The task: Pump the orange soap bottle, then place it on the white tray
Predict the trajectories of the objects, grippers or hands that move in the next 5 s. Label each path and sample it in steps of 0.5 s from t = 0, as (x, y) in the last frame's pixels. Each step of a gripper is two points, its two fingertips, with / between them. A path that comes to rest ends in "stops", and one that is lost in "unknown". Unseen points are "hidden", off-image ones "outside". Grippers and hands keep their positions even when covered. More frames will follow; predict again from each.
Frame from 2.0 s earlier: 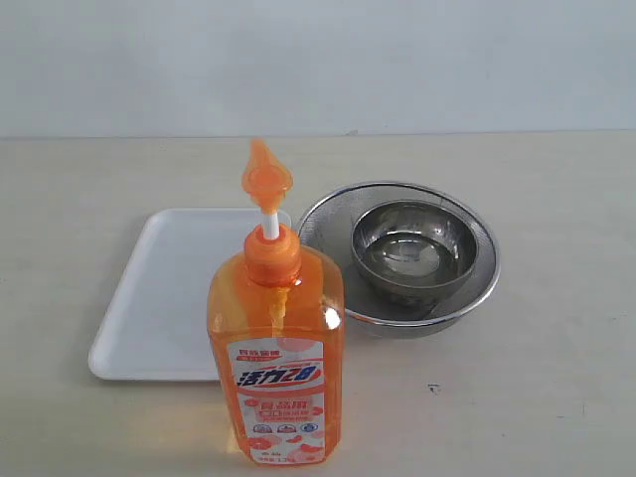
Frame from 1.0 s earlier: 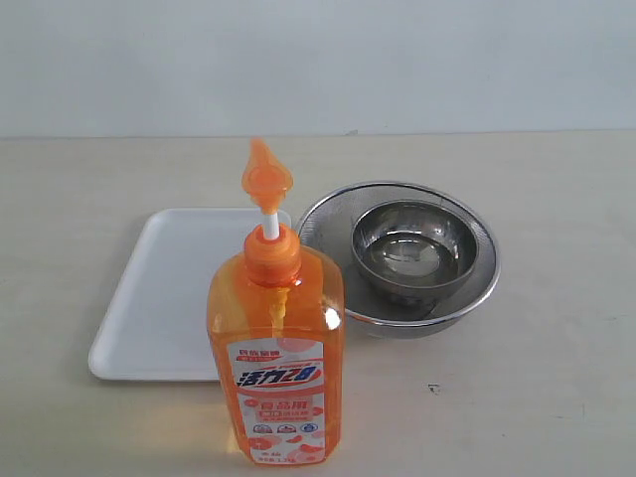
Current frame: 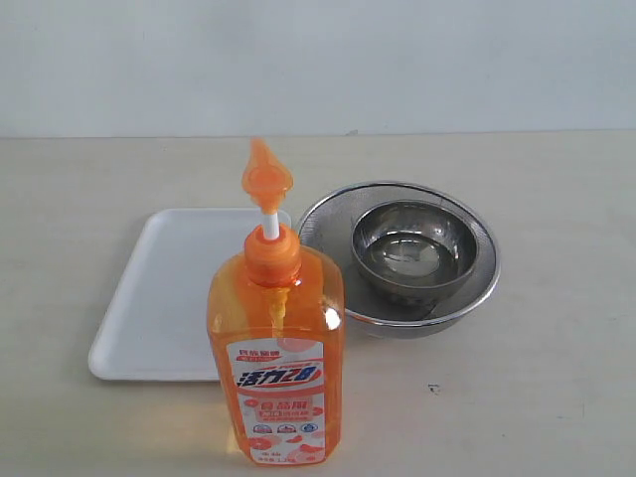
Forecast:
orange soap pump bottle: (277, 330) (277, 330) (277, 330) (277, 330) (277, 330) (274, 331) (268, 333) (263, 334) (257, 340) (256, 340) (257, 329)
robot's right gripper: outside outside outside (510, 125)/(510, 125) (380, 298)/(383, 286) (350, 327)/(372, 266) (327, 307)/(346, 243) (303, 368)/(322, 286) (270, 376)/(308, 289) (260, 390)/(296, 300) (240, 389)/(273, 312)

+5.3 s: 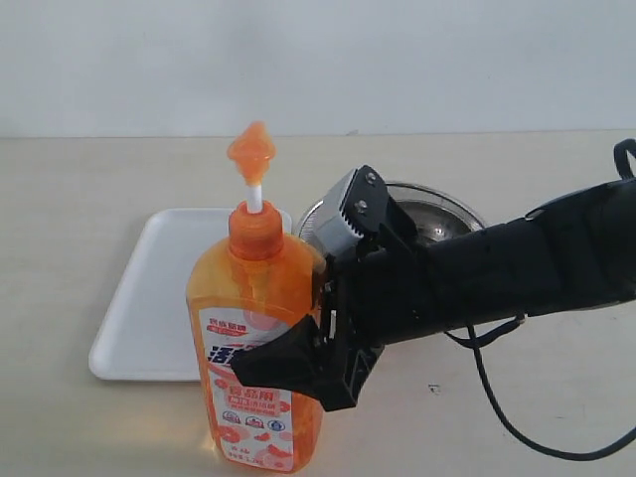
orange soap pump bottle: (257, 323) (253, 324) (332, 144) (570, 84) (588, 93) (591, 121) (573, 169) (565, 183) (563, 192) (556, 192) (556, 192)
robot's right gripper: (244, 371)/(275, 309) (242, 356)/(266, 293) (306, 166)/(358, 108) (536, 36)/(624, 8) (544, 46)/(630, 35) (559, 106)/(630, 102) (545, 158)/(614, 155) (537, 180)/(603, 176) (531, 184)/(597, 179) (520, 176)/(592, 171) (519, 169)/(594, 164)

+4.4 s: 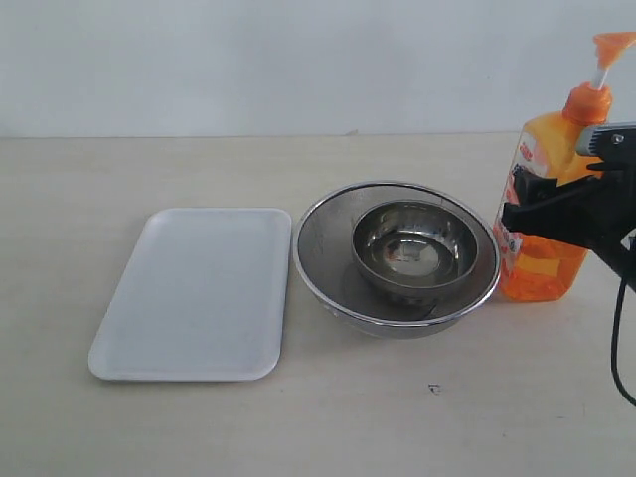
robot's right gripper: (521, 180)/(591, 175) (518, 172)/(592, 167) (534, 159)/(610, 158) (535, 176)/(611, 172) (533, 175)/(613, 174) (525, 176)/(627, 175) (542, 156)/outside outside outside outside outside

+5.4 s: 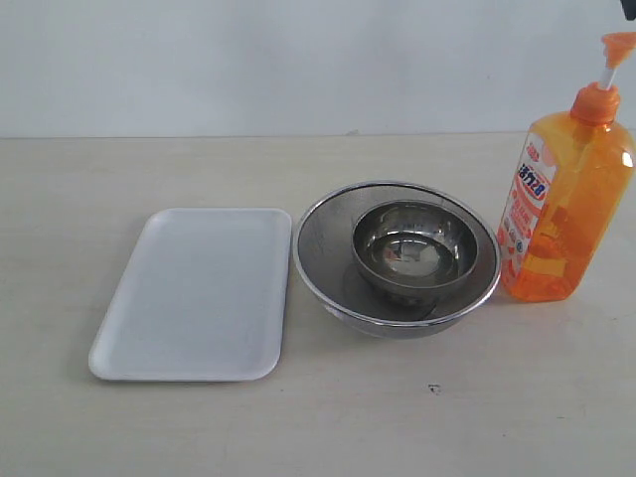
robot's right gripper: outside outside outside outside outside outside outside (583, 200)/outside (585, 199)/outside (556, 196)/outside (544, 197)/outside

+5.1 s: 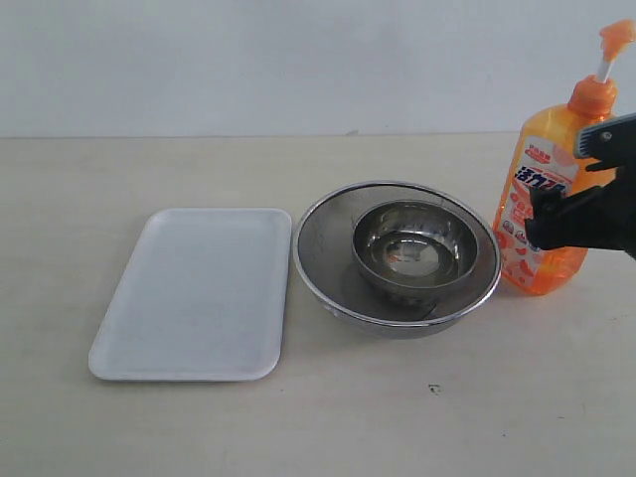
orange soap pump bottle: (563, 183) (542, 181) (537, 178) (550, 190) (574, 214) (581, 223) (579, 223) (570, 219) (567, 215) stops
robot's right gripper: (540, 197)/(634, 172) (500, 200)/(586, 177) (506, 195)/(574, 180) (531, 198)/(600, 188) (534, 231)/(607, 218) (541, 246)/outside (532, 226)/outside (517, 210)/(594, 212) (529, 212)/(600, 205) (525, 217)/(594, 197) (523, 218)/(591, 197)

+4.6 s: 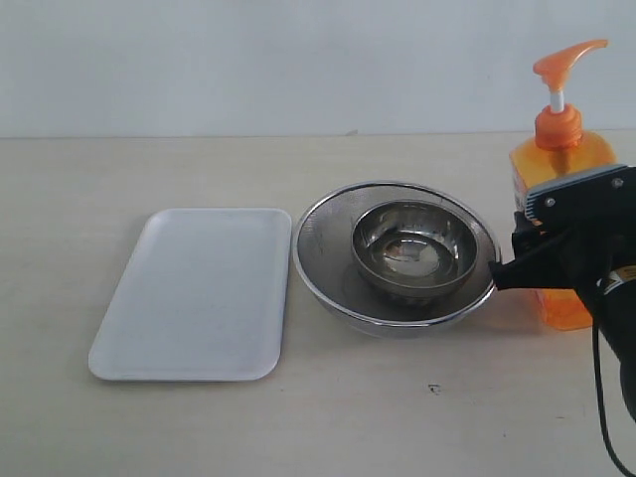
robot's right gripper: (524, 217)/(593, 197) (522, 218)/(591, 197) (518, 216)/(588, 198) (512, 216)/(581, 199) (512, 216)/(581, 199) stops

